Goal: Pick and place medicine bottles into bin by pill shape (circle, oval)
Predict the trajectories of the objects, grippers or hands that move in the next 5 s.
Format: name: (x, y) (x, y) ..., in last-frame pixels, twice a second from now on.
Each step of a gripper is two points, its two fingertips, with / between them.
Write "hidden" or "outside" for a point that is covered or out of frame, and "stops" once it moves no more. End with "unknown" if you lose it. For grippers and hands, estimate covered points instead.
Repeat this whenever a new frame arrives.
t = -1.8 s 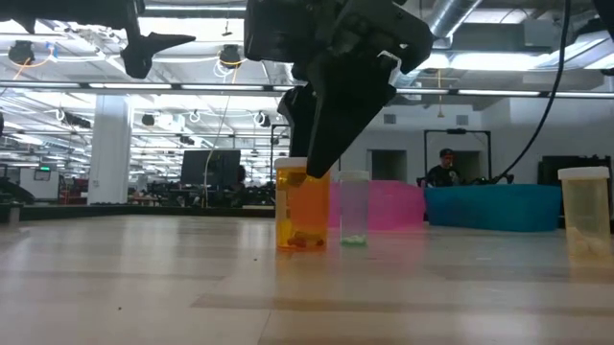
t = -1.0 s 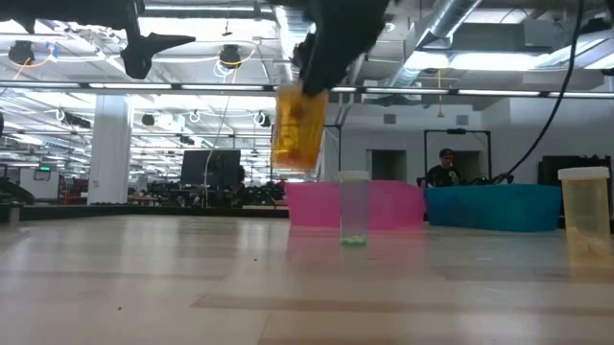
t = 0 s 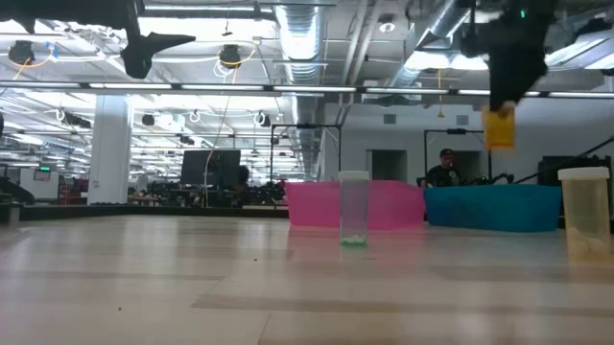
large amber pill bottle: (499, 127) (504, 174) (507, 196) (506, 197) (503, 195) hidden hidden hidden hidden hidden hidden
robot's right gripper: (491, 112)/(500, 117) (494, 167)/(510, 168) (491, 184)/(509, 184) (488, 184)/(506, 184) (484, 186)/(502, 186) (479, 193)/(498, 193) (473, 176)/(493, 176) (511, 108)/(529, 120) outside outside outside

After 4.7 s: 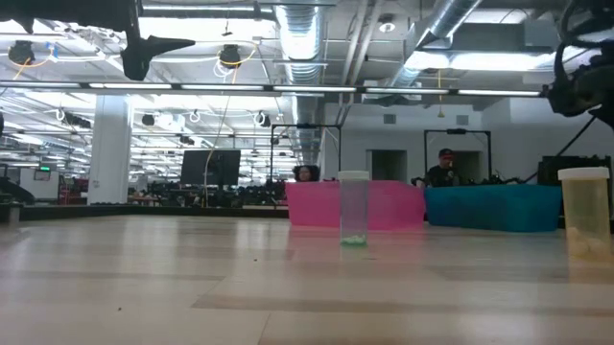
slim orange pill bottle: hidden hidden hidden (548, 147) (415, 122) (376, 183) hidden hidden hidden hidden hidden
robot's right gripper: outside outside outside (542, 101)/(551, 109) (413, 106)/(419, 110) (372, 172)/(379, 172) (366, 189)/(373, 188) (364, 196)/(376, 195) (355, 176)/(371, 175) (392, 70)/(402, 79) (543, 33)/(549, 51)

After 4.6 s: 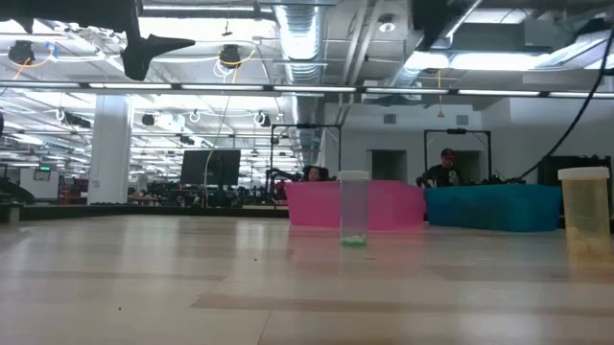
pale yellow pill bottle: (586, 213) (586, 213) (586, 213) (586, 213) (586, 213) (592, 213) (592, 213) (540, 178) (417, 127) (396, 143) hidden
robot's right gripper: (415, 39)/(425, 54) (550, 57)/(555, 74) (556, 145)/(551, 154) (570, 157)/(562, 169) (570, 163)/(562, 175) (584, 181)/(574, 190) (593, 182)/(585, 188) (538, 145)/(536, 152) (412, 115)/(415, 116) (394, 142)/(399, 142) (387, 185)/(392, 184)

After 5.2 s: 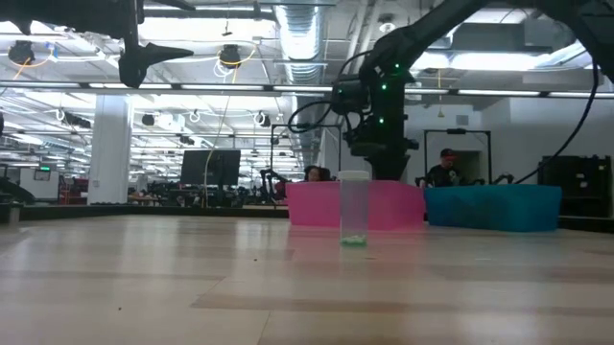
robot's right gripper: (385, 193)/(390, 191) (379, 193)/(386, 191) (377, 188)/(389, 185) (409, 113)/(418, 119) outside/(583, 6) outside outside outside outside outside outside

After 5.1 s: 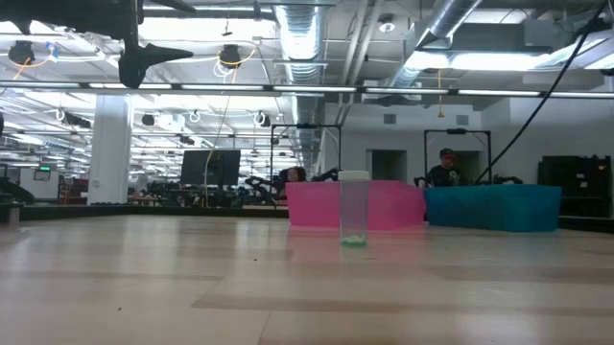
robot's right gripper: outside outside (411, 102)/(412, 104) (336, 143)/(339, 142) (339, 188)/(342, 186) (338, 187)/(341, 185) (338, 189)/(342, 188) (342, 195)/(346, 193) (338, 194)/(345, 190) (340, 125)/(344, 134) (350, 66)/(329, 90)

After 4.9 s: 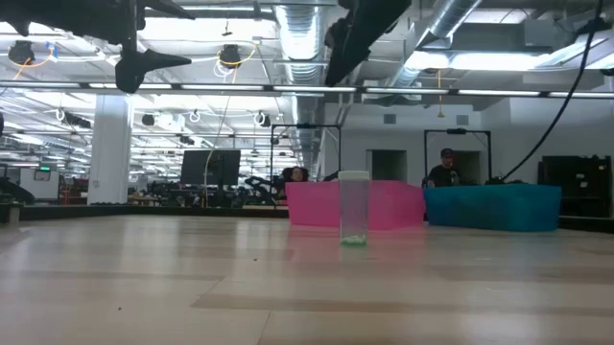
clear green pill bottle: (354, 209) (354, 209) (354, 209) (353, 199) (350, 174) (355, 163) (365, 160) hidden hidden hidden hidden
robot's right gripper: (344, 61)/(328, 84) (370, 155)/(337, 161) (356, 175)/(330, 178) (363, 194)/(341, 194) (357, 190)/(347, 191) (361, 105)/(358, 106) (368, 133)/(368, 134) (360, 186)/(361, 185) (358, 192)/(360, 191) (360, 199)/(362, 198) (359, 200)/(362, 198)

